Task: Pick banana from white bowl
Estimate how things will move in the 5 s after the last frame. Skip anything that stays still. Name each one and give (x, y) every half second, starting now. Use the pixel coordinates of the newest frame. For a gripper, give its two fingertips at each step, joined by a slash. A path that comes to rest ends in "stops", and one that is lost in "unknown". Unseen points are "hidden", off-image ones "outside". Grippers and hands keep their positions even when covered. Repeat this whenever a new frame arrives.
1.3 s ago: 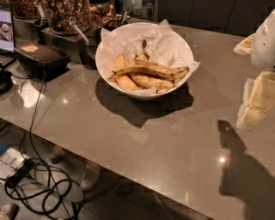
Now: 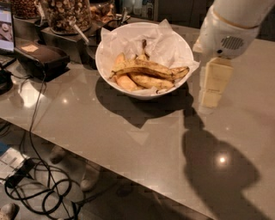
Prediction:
robot gripper: (205, 112)/(194, 49) (196, 106)/(190, 45) (176, 98)/(174, 41) (160, 91)/(161, 39) (154, 86)/(160, 39) (146, 79)/(154, 39) (140, 77)/(150, 44) (140, 75)/(150, 49) (141, 73)/(150, 52) (141, 73)/(149, 55) (141, 76)/(148, 59)

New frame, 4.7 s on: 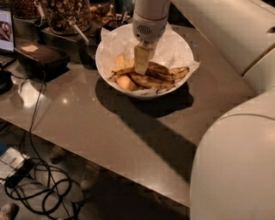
spotted ripe banana: (143, 68) (143, 68) (144, 67) (144, 65) (145, 65) (144, 65) (143, 64) (144, 58) (147, 55) (135, 61) (110, 75)
robot gripper: (140, 74)/(147, 56) (141, 77)/(148, 60) (143, 76)/(148, 62) (145, 73)/(149, 63) (146, 73)/(149, 64) (145, 73)/(148, 64) (145, 73)/(148, 64) (146, 68)/(150, 58) (149, 67)/(153, 56) (137, 72)/(141, 61) (113, 84)/(119, 72)

